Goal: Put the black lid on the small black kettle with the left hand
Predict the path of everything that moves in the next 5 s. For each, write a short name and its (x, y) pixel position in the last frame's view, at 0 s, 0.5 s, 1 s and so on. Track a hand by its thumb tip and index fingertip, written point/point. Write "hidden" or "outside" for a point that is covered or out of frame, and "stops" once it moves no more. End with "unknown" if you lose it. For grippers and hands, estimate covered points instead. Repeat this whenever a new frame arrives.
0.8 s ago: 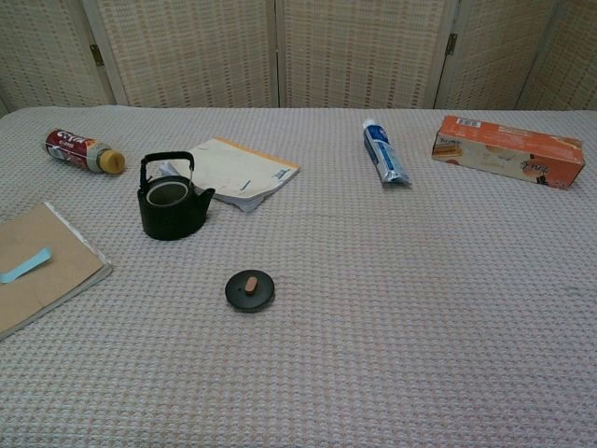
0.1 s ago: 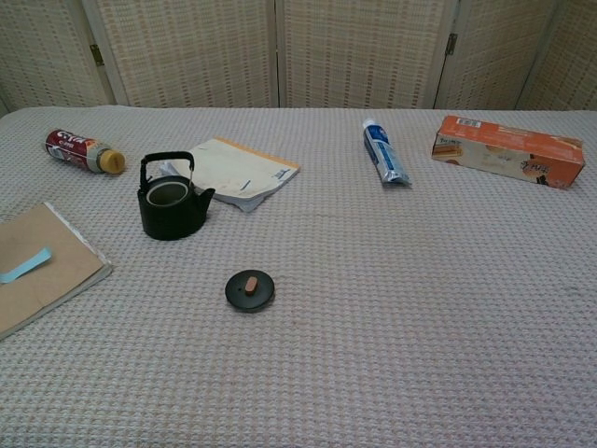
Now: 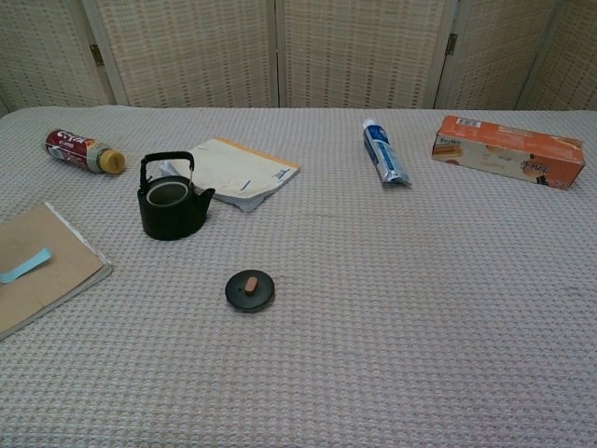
black lid with brown knob: (250, 290) (250, 290) (250, 290) (250, 290) (250, 290) (250, 290) (243, 293) (229, 281) (199, 215) (170, 180) (168, 181)
left robot hand: outside (58, 243)/(104, 185) (127, 278)/(192, 219) (178, 302)/(253, 247) (201, 311)/(271, 267) (210, 310)/(273, 276) (214, 310)/(267, 283) (210, 296)/(253, 273) (185, 232)/(219, 207) (158, 198)/(184, 175) (154, 197)/(176, 172)

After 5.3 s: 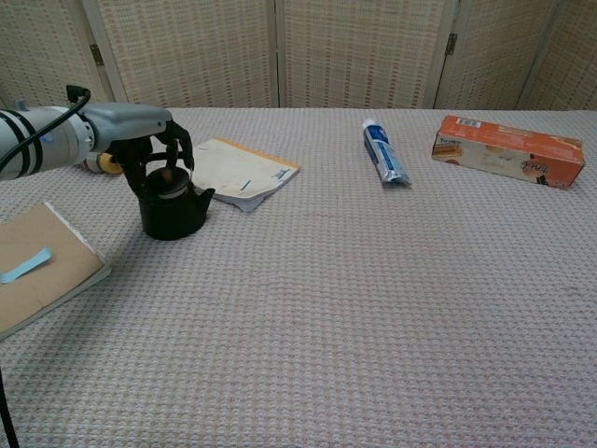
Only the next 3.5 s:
black lid with brown knob: (167, 182) (166, 189) stops
left robot hand: (151, 197)/(171, 170) (149, 199)/(168, 175) (146, 201)/(173, 164) (141, 226)/(173, 184) (135, 234)/(169, 191) (125, 236)/(159, 193) (114, 218)/(145, 173) outside

